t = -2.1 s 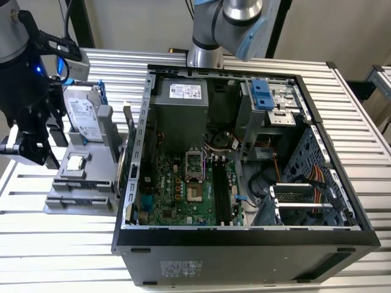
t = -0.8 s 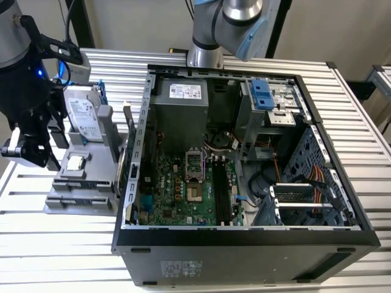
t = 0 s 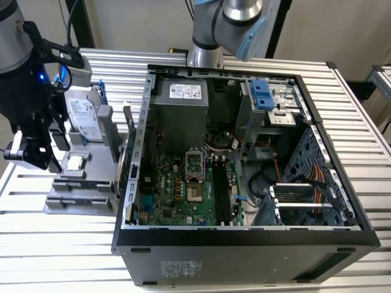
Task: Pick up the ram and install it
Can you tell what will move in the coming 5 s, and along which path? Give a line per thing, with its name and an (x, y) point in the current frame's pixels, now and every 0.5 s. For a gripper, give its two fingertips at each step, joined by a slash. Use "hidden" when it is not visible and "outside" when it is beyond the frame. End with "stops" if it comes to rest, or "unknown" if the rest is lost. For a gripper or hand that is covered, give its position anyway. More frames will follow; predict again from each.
black robot gripper: (60, 173)/(67, 151) (61, 174)/(68, 152) (62, 175)/(69, 154) (63, 176)/(69, 155) (64, 178)/(70, 157) (65, 179)/(71, 158) (65, 180)/(72, 159) (66, 182)/(72, 160) (67, 183)/(73, 162) stops

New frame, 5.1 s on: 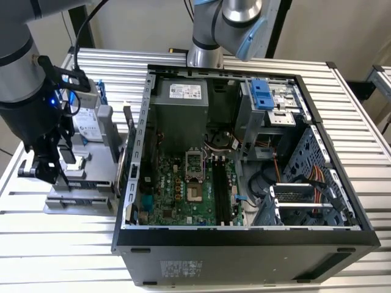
black robot gripper: (68, 185)/(74, 164) (68, 186)/(74, 165) (69, 187)/(75, 166) (69, 189)/(75, 167) (70, 190)/(75, 168) (70, 191)/(76, 170) (70, 192)/(76, 171) (71, 193)/(77, 172) (71, 194)/(77, 174) stops

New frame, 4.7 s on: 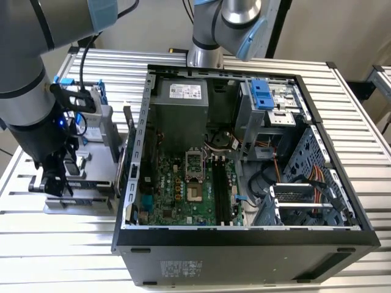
black robot gripper: (72, 196)/(78, 175) (72, 197)/(78, 177) (73, 199)/(78, 178) (73, 200)/(79, 180) (74, 202)/(79, 181) (74, 204)/(79, 184) (75, 206)/(80, 186) (75, 208)/(80, 187) (76, 209)/(80, 189) (76, 211)/(81, 190) (76, 212)/(81, 192)

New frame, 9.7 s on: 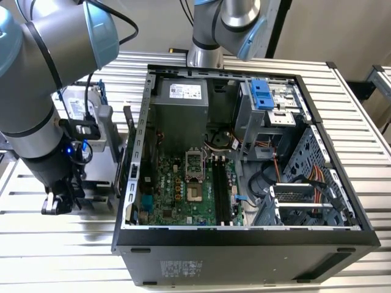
black robot gripper: (79, 209)/(82, 197) (80, 207)/(82, 199) (81, 205)/(82, 201) (81, 204)/(82, 201) (81, 204)/(82, 201) (81, 204)/(82, 201) (81, 204)/(82, 201) (81, 204)/(81, 201) stops

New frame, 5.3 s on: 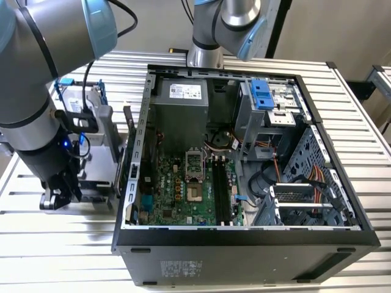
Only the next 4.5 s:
RAM stick: (75, 198) (74, 197) (74, 196) (73, 195) (73, 195) (73, 195) (72, 194) (71, 193) stops
black robot gripper: (79, 201)/(79, 198) (78, 200)/(79, 197) (78, 199)/(79, 196) (78, 198)/(79, 195) (78, 198)/(78, 195) (78, 198)/(78, 195) (77, 197)/(78, 194) (77, 196)/(77, 193) stops

